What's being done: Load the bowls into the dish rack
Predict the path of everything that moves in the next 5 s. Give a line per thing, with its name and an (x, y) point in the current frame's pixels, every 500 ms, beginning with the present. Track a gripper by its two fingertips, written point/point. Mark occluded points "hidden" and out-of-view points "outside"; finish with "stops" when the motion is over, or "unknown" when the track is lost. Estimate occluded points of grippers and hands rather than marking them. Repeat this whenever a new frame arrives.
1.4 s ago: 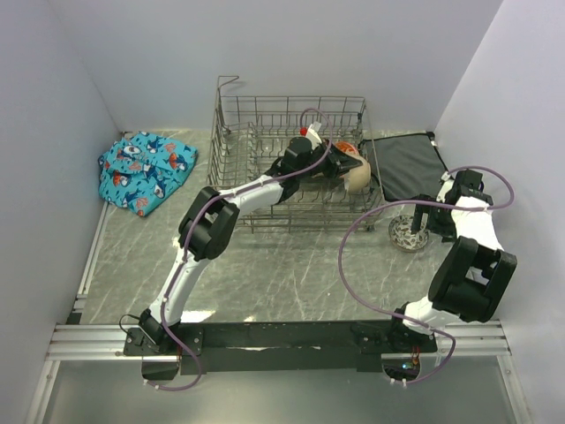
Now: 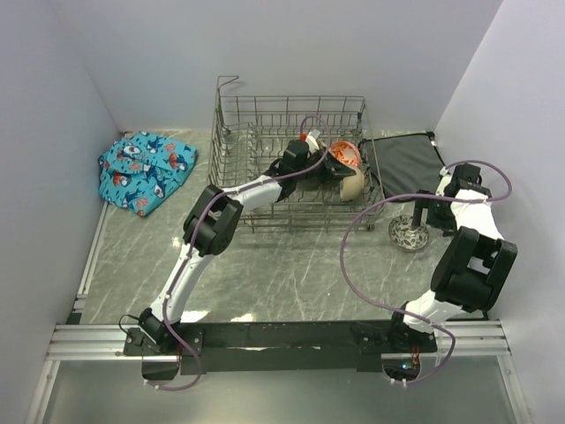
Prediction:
pink bowl with black-and-white patterned interior: (409, 233) (409, 233) (409, 233) (409, 233) (409, 233) (409, 233) (406, 232) (406, 232) (406, 231) (405, 227) (395, 242)
robot's left gripper: (352, 174)/(353, 174) (349, 171)/(354, 167) (343, 169)/(350, 165) (346, 138)/(354, 137) (386, 184)/(391, 193) (397, 222)/(396, 236) (400, 252)/(396, 266) (403, 245)/(399, 258) (404, 241)/(402, 252) (402, 249)/(402, 249) (387, 262)/(387, 263)
robot's right gripper: (414, 228)/(442, 234) (412, 228)/(441, 233) (413, 221)/(442, 227) (415, 212)/(444, 218) (423, 200)/(453, 211) (420, 216)/(459, 220) (428, 229)/(469, 237) (427, 229)/(466, 237) (426, 229)/(466, 236) (426, 229)/(465, 236) (429, 219)/(468, 226)

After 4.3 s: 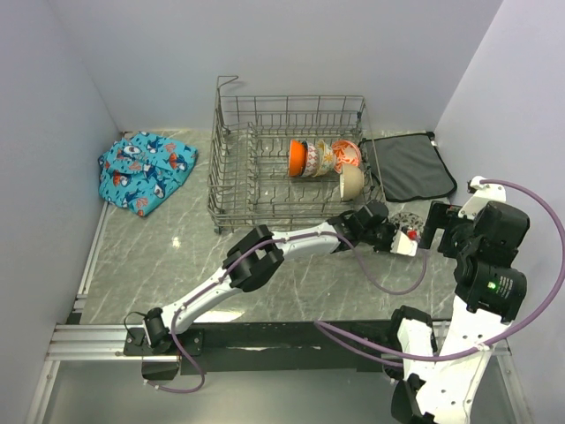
pink bowl with black-and-white patterned interior: (405, 229) (399, 235) (395, 237) (377, 183) (347, 156) (338, 152) (334, 165) (330, 171) (328, 173) (328, 180) (328, 181)
robot's left gripper: (404, 242)/(403, 248) (398, 253)/(397, 254) (393, 264)/(393, 265) (378, 181)/(378, 181) (338, 133)/(339, 132) (340, 137)/(340, 137) (334, 146)/(335, 145) (328, 156)/(328, 155) (327, 158)/(328, 157) (329, 163)/(329, 163) (331, 171)/(334, 165)
robot's right gripper: (426, 229)/(465, 236) (429, 223)/(468, 231) (431, 214)/(469, 222) (434, 199)/(470, 212) (430, 197)/(461, 212) (431, 199)/(462, 215) (430, 206)/(460, 222) stops

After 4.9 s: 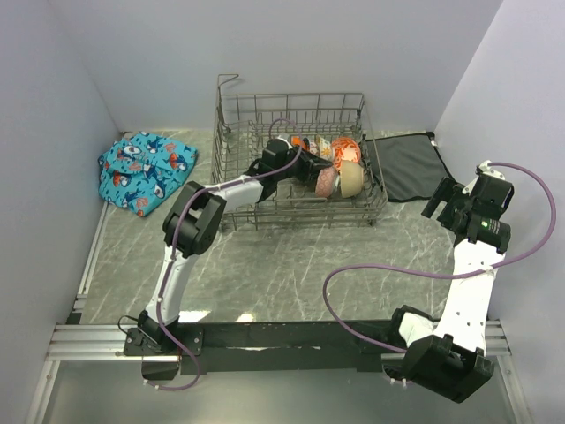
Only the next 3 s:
robot's left gripper: (330, 168)/(331, 164) (332, 173)/(336, 164) (328, 165)/(337, 158) (321, 161)/(331, 156) (307, 148)/(319, 145) (253, 112)/(266, 111) (178, 100)/(210, 103)
robot's right gripper: (429, 209)/(459, 224) (428, 210)/(459, 225) (427, 211)/(457, 226) (422, 210)/(451, 225) (393, 179)/(421, 184) (385, 130)/(406, 134) (384, 112)/(413, 120)

